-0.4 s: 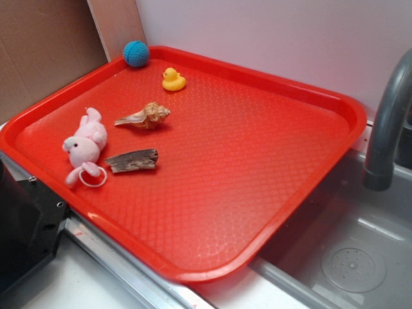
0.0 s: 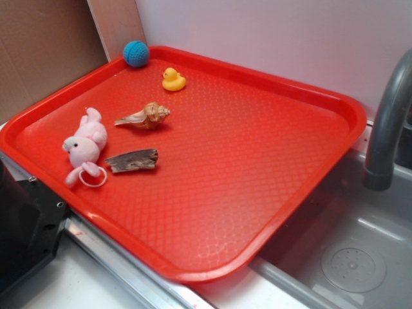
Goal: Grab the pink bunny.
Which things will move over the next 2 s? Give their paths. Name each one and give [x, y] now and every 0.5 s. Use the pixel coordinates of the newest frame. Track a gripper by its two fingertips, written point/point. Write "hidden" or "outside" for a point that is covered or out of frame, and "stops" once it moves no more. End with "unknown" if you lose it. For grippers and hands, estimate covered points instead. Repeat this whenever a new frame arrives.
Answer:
robot's right gripper: outside [93, 7]/[125, 19] [152, 55]/[162, 81] [169, 103]/[171, 132] [164, 106]/[167, 127]

